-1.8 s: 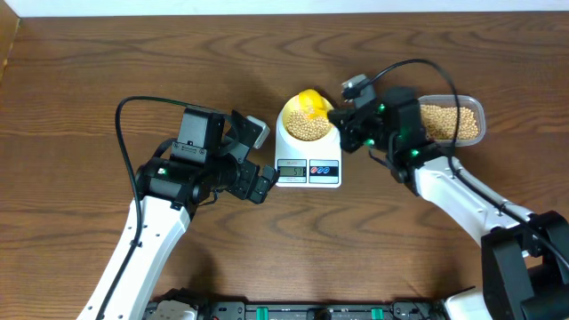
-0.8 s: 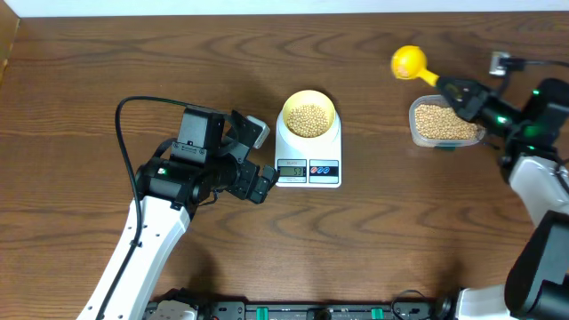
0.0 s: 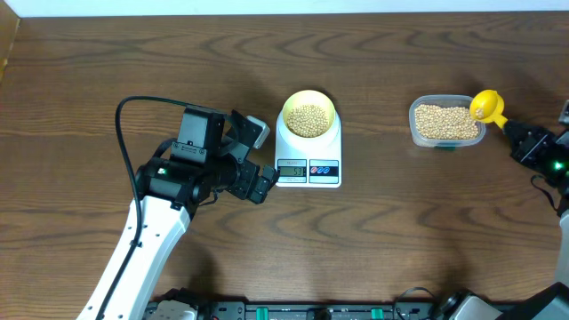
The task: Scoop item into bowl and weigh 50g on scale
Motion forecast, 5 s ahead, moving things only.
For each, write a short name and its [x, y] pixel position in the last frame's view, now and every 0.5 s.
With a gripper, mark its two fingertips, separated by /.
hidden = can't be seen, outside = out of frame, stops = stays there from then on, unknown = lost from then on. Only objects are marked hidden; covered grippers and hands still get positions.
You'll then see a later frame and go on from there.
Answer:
yellow measuring scoop: [493, 113] [469, 115] [456, 114] [397, 37] [314, 72] [316, 94] [318, 104] [319, 105] stops
robot's right gripper: [508, 123]/[508, 123] [468, 124]/[468, 124] [459, 116]/[459, 116] [409, 56]/[409, 56] [329, 88]/[329, 88] [330, 110]/[330, 110] [325, 115]/[325, 115] stops

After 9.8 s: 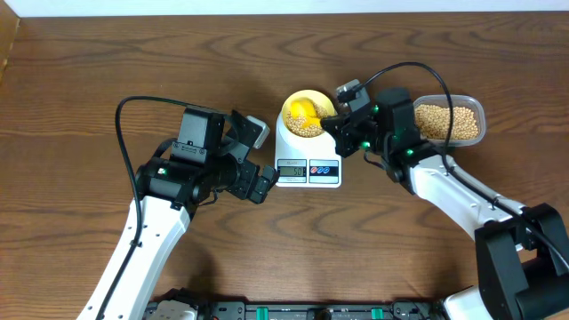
yellow measuring scoop: [312, 115] [318, 107] [318, 101] [332, 86] [366, 76] [407, 94] [448, 112] [466, 124] [461, 126] stops
robot's right gripper: [323, 122]/[323, 122] [332, 116]/[332, 116] [329, 109]/[329, 109] [342, 94]/[342, 94] [399, 80]/[399, 80] [475, 107]/[475, 107] [477, 129]/[477, 129] [472, 128]/[472, 128] [445, 123]/[474, 120] [449, 138]/[496, 136] [464, 136]/[516, 136]

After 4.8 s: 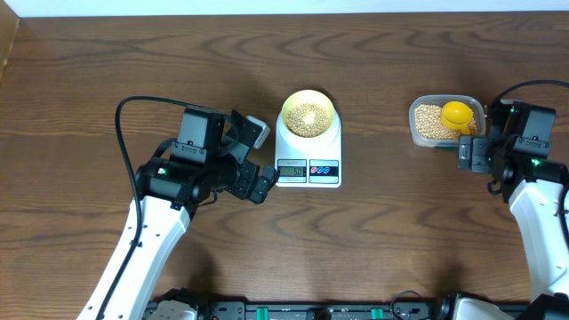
robot's right gripper: [468, 146]/[519, 146] [472, 128]/[533, 125] [475, 129]/[540, 120] [469, 150]/[529, 141] [468, 152]/[529, 143] [468, 153]/[528, 144] [440, 192]/[494, 177] [432, 201]/[487, 180] [417, 191]/[468, 173] [407, 188]/[455, 171] [408, 186]/[458, 169]

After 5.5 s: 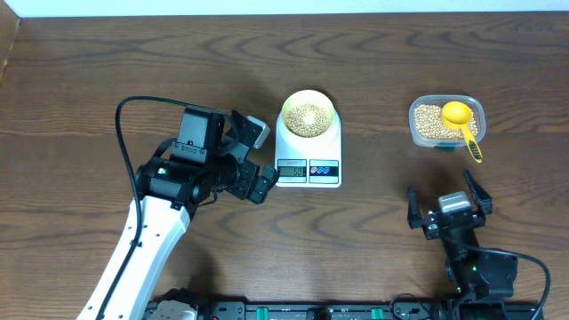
robot's left gripper: [241, 156]/[277, 177] [241, 156]/[277, 177] [241, 156]/[277, 177] [241, 156]/[277, 177] [241, 156]/[277, 177] [241, 156]/[277, 177] [241, 156]/[277, 177] [241, 156]/[277, 177] [241, 156]/[277, 177] [235, 148]/[273, 171] [151, 92]/[206, 94]
robot's right gripper: [411, 186]/[461, 171] [428, 178]/[479, 177] stops

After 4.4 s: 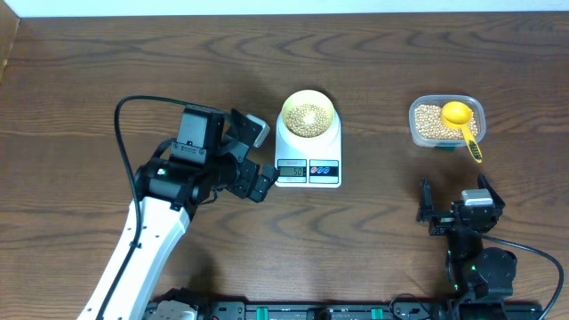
robot's left gripper: [240, 154]/[277, 176] [171, 98]/[224, 108] [143, 102]/[194, 95] [134, 151]/[186, 143] [136, 174]/[186, 168] [142, 177]/[190, 171] [150, 183]/[196, 178] [155, 181]/[202, 180] stops

